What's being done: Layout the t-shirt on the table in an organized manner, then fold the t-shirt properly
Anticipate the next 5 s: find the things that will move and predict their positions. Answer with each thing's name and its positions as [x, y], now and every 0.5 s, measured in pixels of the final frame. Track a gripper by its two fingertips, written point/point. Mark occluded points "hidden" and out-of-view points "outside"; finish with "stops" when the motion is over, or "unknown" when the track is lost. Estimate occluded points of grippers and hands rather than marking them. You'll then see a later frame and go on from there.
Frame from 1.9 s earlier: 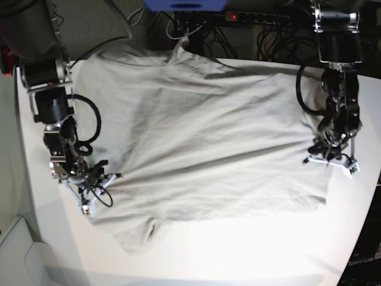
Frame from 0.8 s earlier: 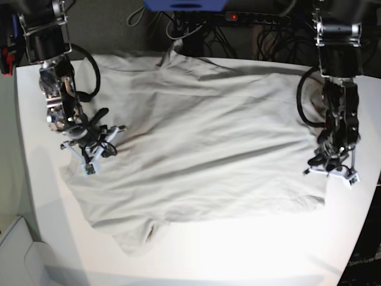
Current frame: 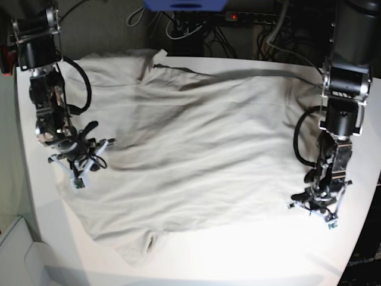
light grey t-shirt: [183, 150] [183, 150] [183, 150] [187, 150] [201, 153] [199, 155] [198, 157] [193, 159] [190, 159] [190, 159] [194, 163]
robot's left gripper: [315, 205]/[314, 205] [304, 190]/[304, 190] [303, 198]/[303, 198] [287, 164]/[287, 164] [305, 181]/[305, 181] [294, 189]/[294, 189] [317, 152]/[317, 152] [316, 128]/[315, 128] [317, 147]/[317, 147] [311, 172]/[311, 172] [326, 179]/[326, 179]
robot's right gripper: [98, 168]/[98, 169] [88, 168]/[87, 168] [82, 160]/[81, 160] [82, 162]/[82, 162] [84, 153]/[83, 153] [114, 131]/[113, 131] [108, 140]/[108, 140] [93, 159]/[92, 159] [102, 148]/[102, 148] [114, 113]/[113, 113] [106, 108]/[106, 108]

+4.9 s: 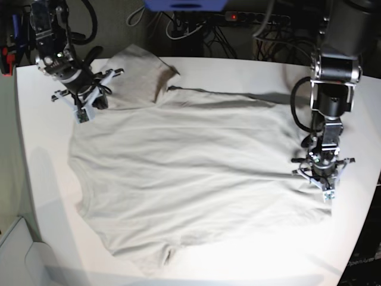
robot's left gripper: [321, 179]/[321, 179] [325, 185]/[325, 185] [356, 107]/[335, 110] [365, 103]/[339, 108] [351, 116]/[325, 121] [337, 117]/[336, 117] [341, 121]/[341, 121] [335, 126]/[330, 129] [344, 140]/[327, 153] [360, 99]/[343, 108] [340, 126]/[321, 134]
robot's right gripper: [106, 108]/[106, 108] [107, 111]/[106, 111] [107, 115]/[106, 115] [110, 117]/[109, 117] [110, 117]/[109, 117] [109, 115]/[109, 116] [110, 114]/[109, 115] [110, 113]/[109, 114] [110, 111]/[109, 111] [110, 113]/[109, 113] [110, 116]/[109, 116]

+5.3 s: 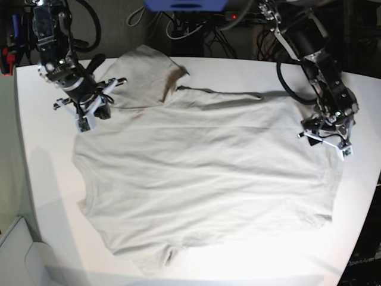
light grey t-shirt: [197, 163] [197, 163] [197, 163] [197, 163] [198, 163] [199, 163] [200, 161] [204, 159] [208, 158] stops
robot's left gripper: [331, 130]/[312, 138] [346, 138]/[326, 147] [340, 133]/[325, 140] [333, 132]/[320, 138] [328, 135]/[327, 135] [337, 139]/[335, 139] [335, 127]/[334, 128] [350, 123]/[349, 124] [351, 105]/[349, 105] [366, 115]/[336, 115] [341, 150]/[315, 155]
robot's right gripper: [109, 118]/[109, 118] [109, 118]/[108, 118] [109, 118]/[108, 118] [109, 117]/[108, 118] [109, 121]/[108, 121] [124, 141]/[123, 141] [141, 158]/[140, 158] [137, 167]/[137, 168] [138, 169]/[137, 169] [138, 169]/[137, 169] [132, 158]/[132, 158]

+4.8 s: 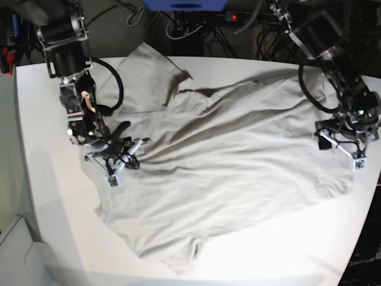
light grey t-shirt: [208, 155] [209, 157] [210, 159] [209, 160] [197, 158] [193, 157] stops
robot's left gripper: [351, 140]/[323, 144] [336, 148]/[311, 153] [334, 171]/[311, 181] [328, 188]/[305, 200] [349, 139]/[325, 150] [343, 135]/[316, 141] [337, 156]/[312, 163] [346, 161]/[321, 168] [323, 203]/[299, 212] [316, 205]/[291, 212] [335, 202]/[309, 210]
robot's right gripper: [135, 164]/[135, 164] [123, 153]/[122, 154] [111, 148]/[110, 148] [103, 145]/[103, 145] [80, 151]/[79, 152] [94, 155]/[93, 155] [122, 123]/[121, 123] [112, 111]/[111, 112] [108, 111]/[107, 111] [86, 151]/[85, 151] [76, 185]/[75, 185]

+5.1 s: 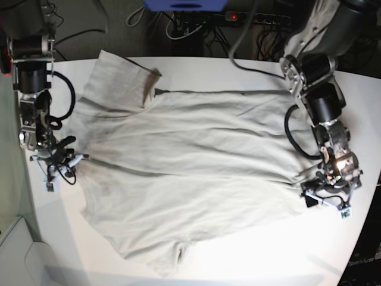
light grey t-shirt: [192, 159] [187, 157] [177, 155] [179, 154] [179, 154] [180, 154] [186, 157] [193, 159] [195, 160] stops
robot's left gripper: [337, 193]/[312, 202] [333, 186]/[309, 197] [308, 189]/[284, 197] [314, 206]/[290, 216] [310, 182]/[284, 189] [298, 184]/[295, 185] [314, 203]/[313, 204] [322, 221]/[320, 222] [325, 196]/[309, 204] [330, 185]/[312, 192] [349, 152]/[330, 158]
robot's right gripper: [75, 176]/[74, 176] [60, 160]/[59, 160] [56, 148]/[55, 148] [64, 137]/[64, 137] [65, 140]/[64, 140] [65, 140]/[64, 140] [65, 140]/[64, 140] [66, 143]/[66, 143] [66, 143]/[66, 143] [67, 143]/[66, 143] [70, 146]/[69, 146]

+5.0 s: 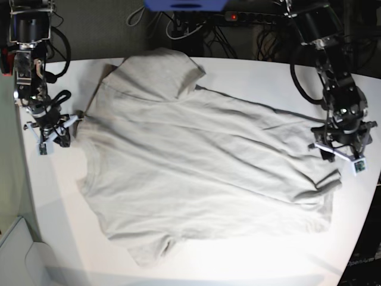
light grey t-shirt: [196, 160] [196, 160] [196, 160] [196, 160] [196, 160] [197, 160] [199, 159] [205, 154] [208, 152] stops
robot's left gripper: [349, 152]/[330, 158] [354, 137]/[342, 141] [350, 137]/[339, 141] [348, 144]/[337, 148] [340, 146]/[332, 149] [337, 145]/[336, 146] [344, 134]/[343, 135] [358, 107]/[357, 107] [362, 87]/[344, 91] [374, 98]/[350, 105] [372, 97]/[349, 104]
robot's right gripper: [70, 146]/[69, 146] [70, 146]/[69, 146] [72, 145]/[71, 145] [72, 145]/[71, 145] [72, 145]/[71, 146] [71, 149]/[71, 149] [72, 149]/[71, 149] [75, 149]/[75, 149] [75, 148]/[75, 148] [82, 156]/[82, 156] [107, 162]/[107, 162]

